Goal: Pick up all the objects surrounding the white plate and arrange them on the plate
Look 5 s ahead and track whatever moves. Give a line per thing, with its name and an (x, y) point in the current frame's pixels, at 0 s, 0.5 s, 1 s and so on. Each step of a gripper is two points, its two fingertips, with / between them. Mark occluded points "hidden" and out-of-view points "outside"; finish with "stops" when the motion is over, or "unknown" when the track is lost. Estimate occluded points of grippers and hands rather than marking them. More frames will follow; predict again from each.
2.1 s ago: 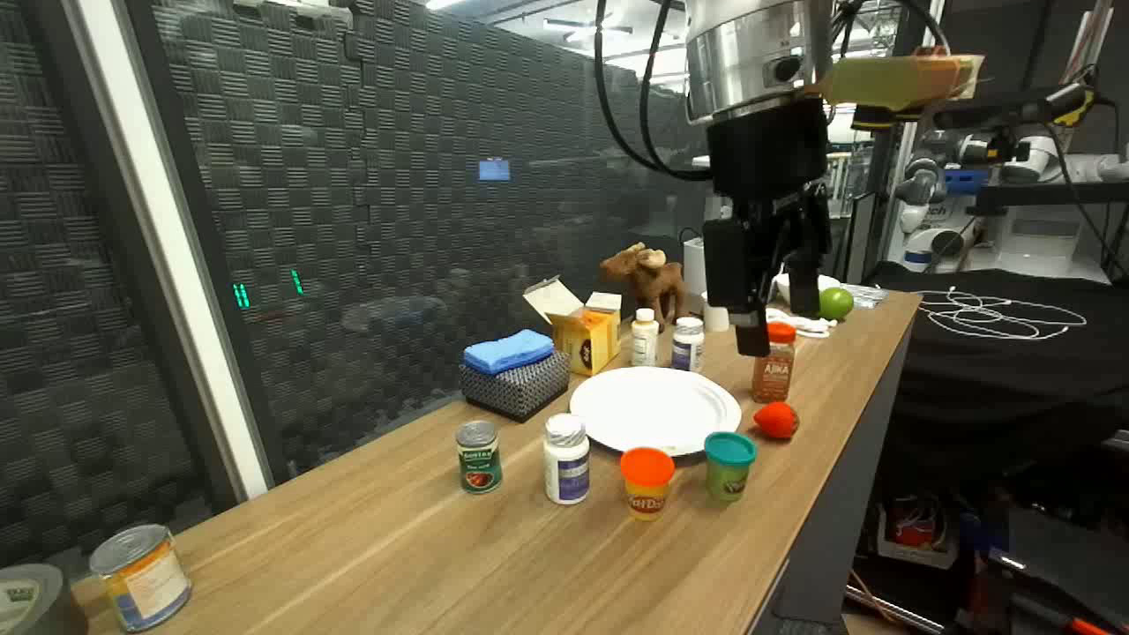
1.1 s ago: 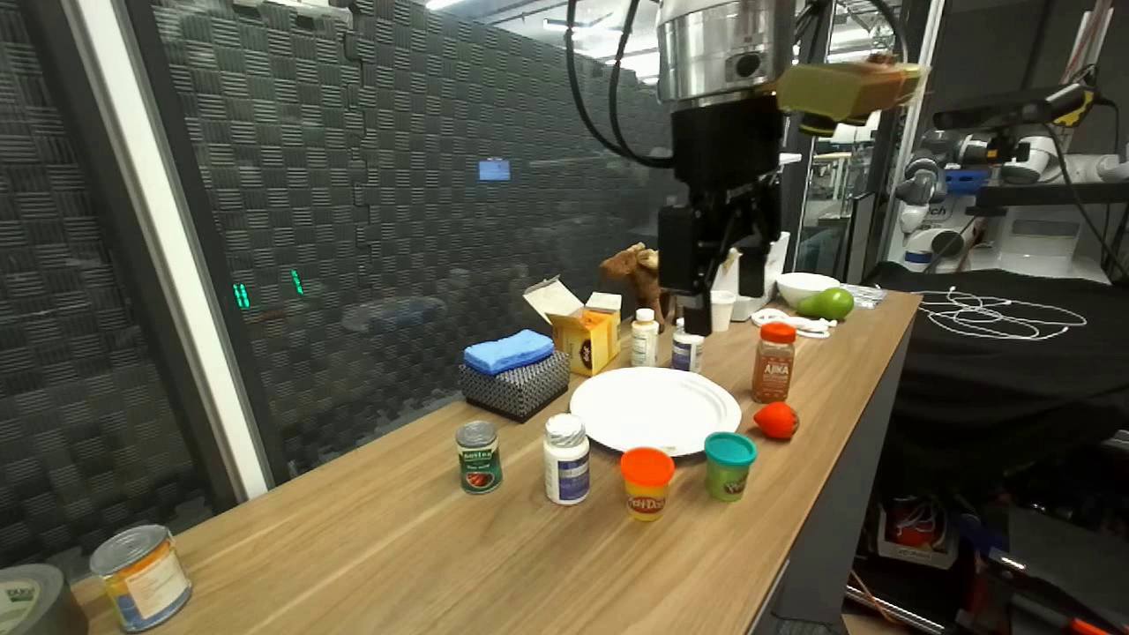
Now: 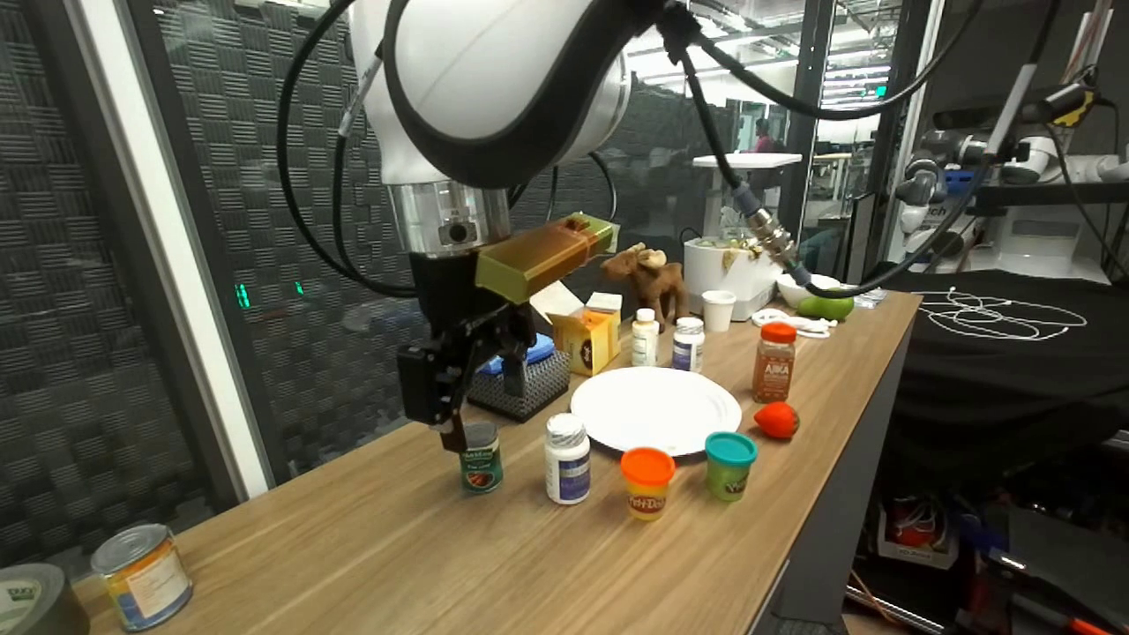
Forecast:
small green-labelled can: (478, 457) (478, 457) (478, 457) (478, 457) (480, 452) (514, 409) (562, 364) (581, 372) (600, 379) (605, 384) (605, 389)
gripper: (515, 394)/(460, 445) (503, 386)/(452, 431) (497, 402)/(450, 447) (507, 421)/(465, 465) (493, 440)/(472, 463) (521, 392)/(496, 412) (604, 342)/(578, 354) (633, 350)/(606, 358) (624, 375)/(595, 380) (622, 374)/(594, 380) (627, 384)/(595, 391)

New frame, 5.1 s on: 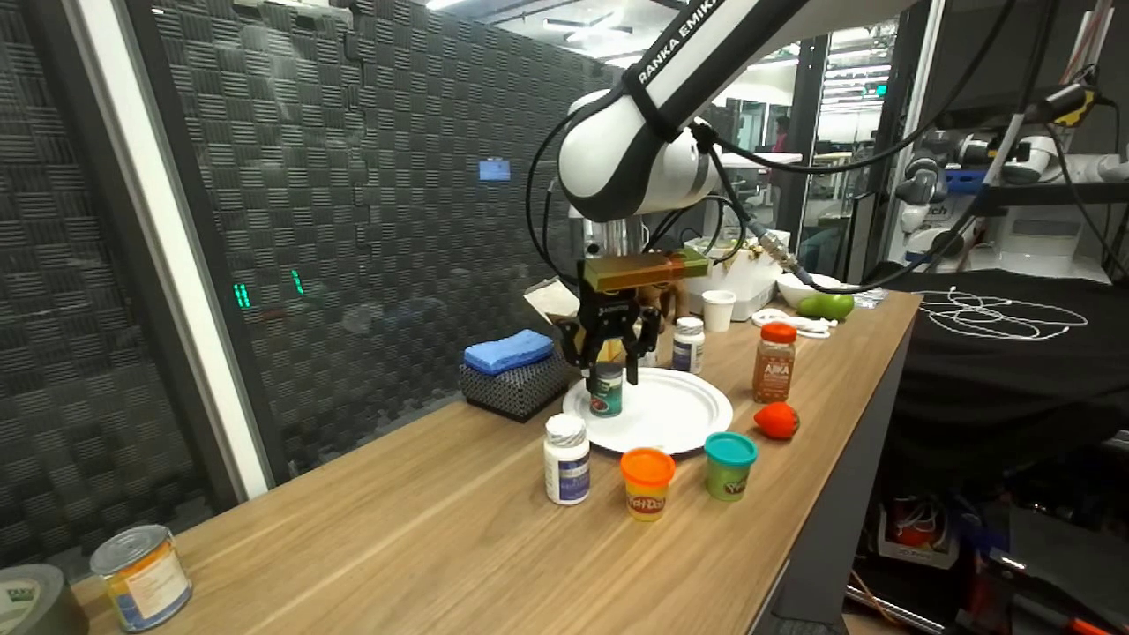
white pill bottle with purple label: (566, 459) (566, 459) (566, 459) (566, 459) (566, 459) (567, 459) (577, 431) (599, 407) (626, 395) (620, 400) (607, 400)
gripper: (632, 383)/(596, 392) (623, 332)/(562, 347) (569, 342)/(491, 359) (588, 389)/(513, 412) (599, 408)/(525, 433) (592, 428)/(545, 444) (588, 411)/(551, 422) (627, 365)/(591, 370) (648, 366)/(615, 369) (639, 381)/(607, 384) (625, 381)/(593, 384)

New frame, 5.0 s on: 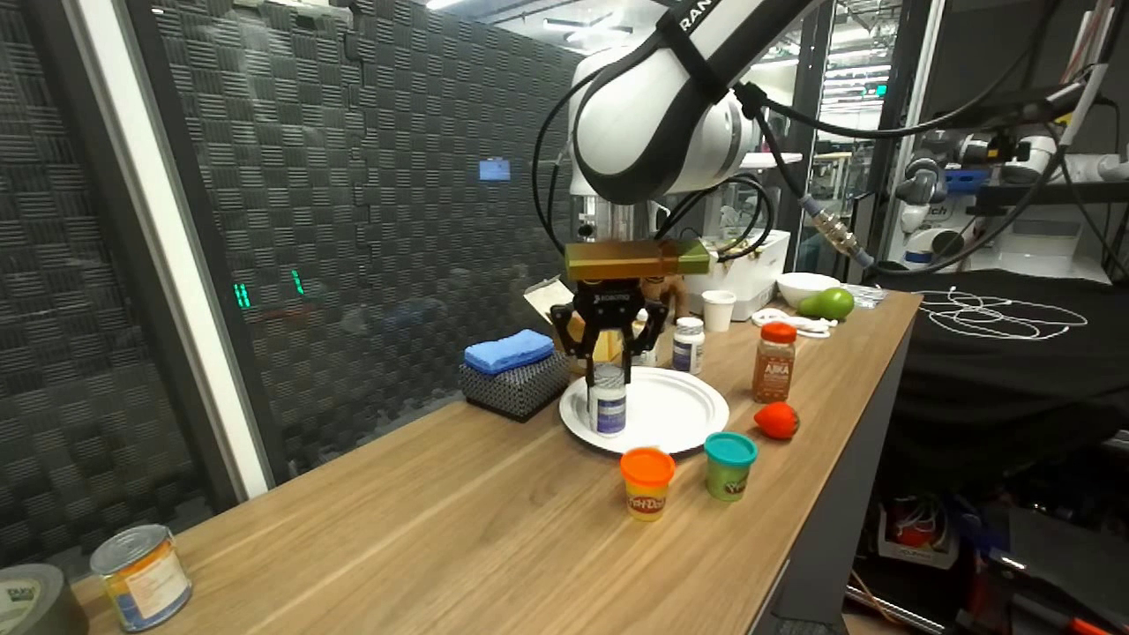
gripper: (625, 381)/(593, 384) (640, 376)/(574, 385) (654, 405)/(572, 424) (666, 436)/(594, 463) (656, 446)/(598, 474) (653, 460)/(633, 470) (646, 419)/(644, 420) (645, 405)/(620, 419) (673, 426)/(630, 479) (671, 446)/(636, 508) (672, 462)/(648, 510)

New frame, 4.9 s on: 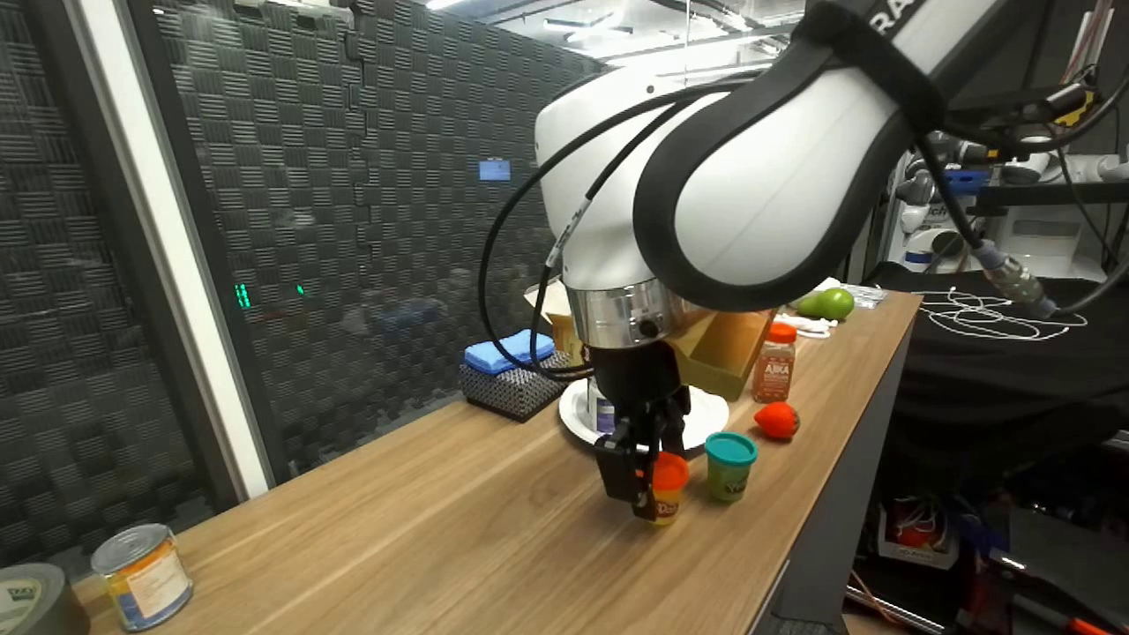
Play-Doh tub with orange lid: (661, 487) (657, 459) (654, 397) (650, 403) (639, 415) stops
gripper: (673, 460)/(646, 513) (668, 438)/(649, 470) (671, 379)/(646, 403) (666, 387)/(639, 409) (655, 399)/(628, 421) (653, 398)/(614, 430) (672, 364)/(620, 400) (736, 403)/(678, 436) (761, 431)/(703, 464) (750, 447)/(714, 467) (752, 441)/(719, 459)

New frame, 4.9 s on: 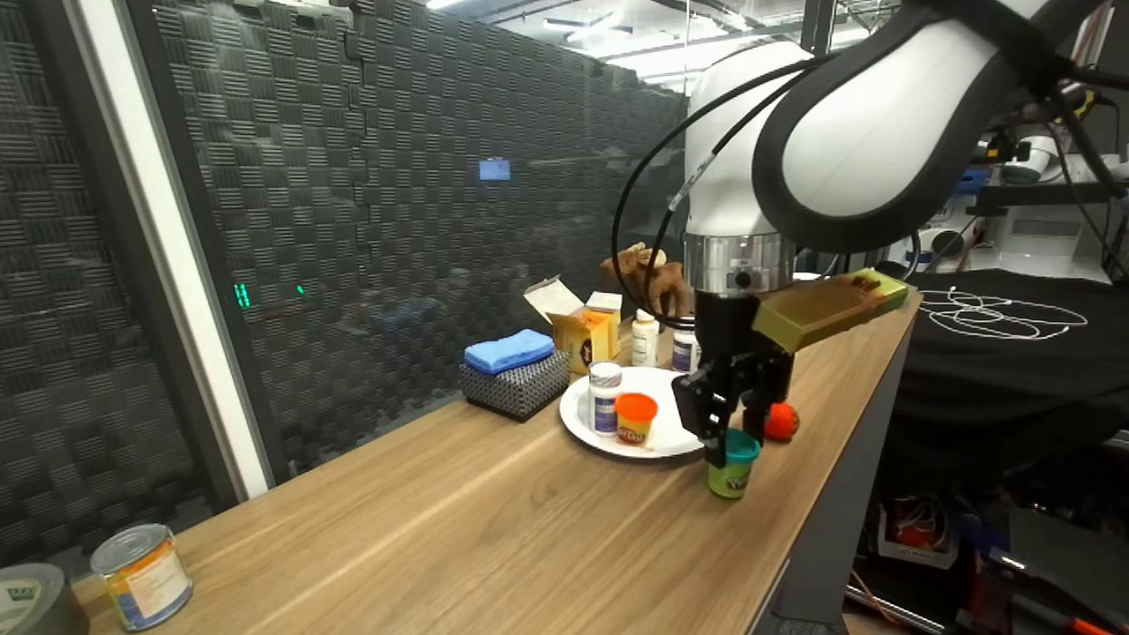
small green-labelled can: (602, 390) (602, 390) (602, 390) (599, 389) (597, 388) (582, 391) stops
green Play-Doh tub with teal lid: (732, 464) (720, 407) (674, 377) (655, 379) (636, 381) stops
gripper: (750, 444)/(717, 463) (740, 387)/(704, 399) (696, 368)/(660, 371) (670, 367)/(635, 369) (657, 370)/(622, 372) (660, 359)/(599, 363) (659, 345)/(598, 347) (622, 322)/(558, 329) (604, 328)/(547, 354) (598, 344)/(557, 379) (593, 352)/(558, 390)

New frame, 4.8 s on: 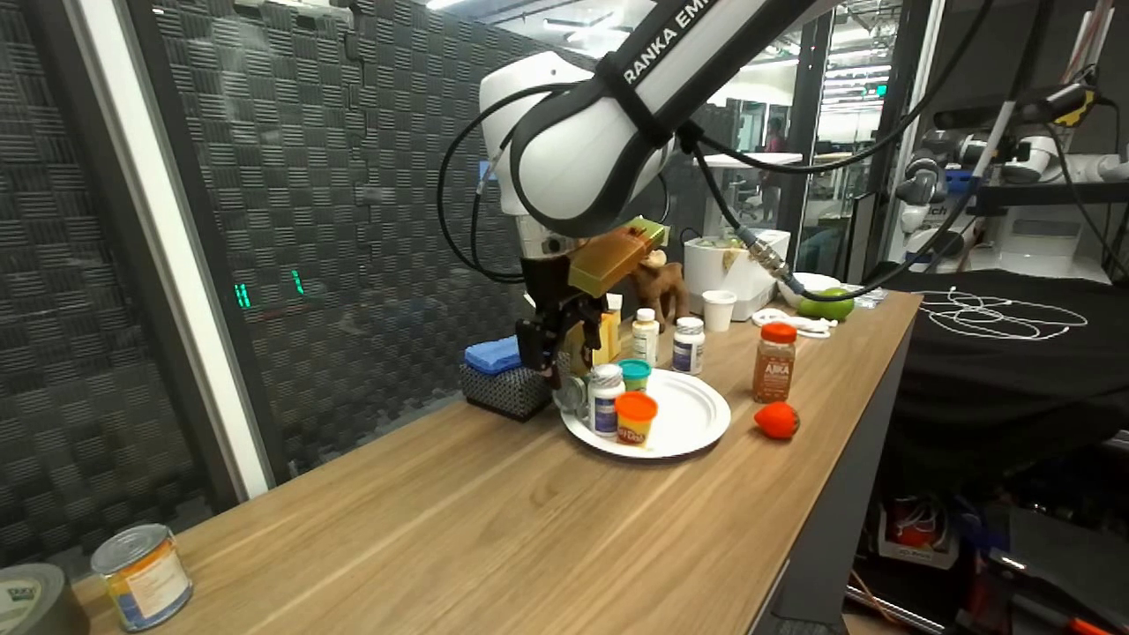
gripper: (593, 348)/(556, 385) (597, 358)/(562, 397) (601, 361)/(566, 399) (614, 360)/(576, 394) (620, 359)/(580, 389) (617, 354)/(574, 382) (633, 336)/(580, 357) (719, 365)/(647, 373) (800, 402)/(720, 396) (843, 396)/(762, 382) (840, 407)/(760, 391)

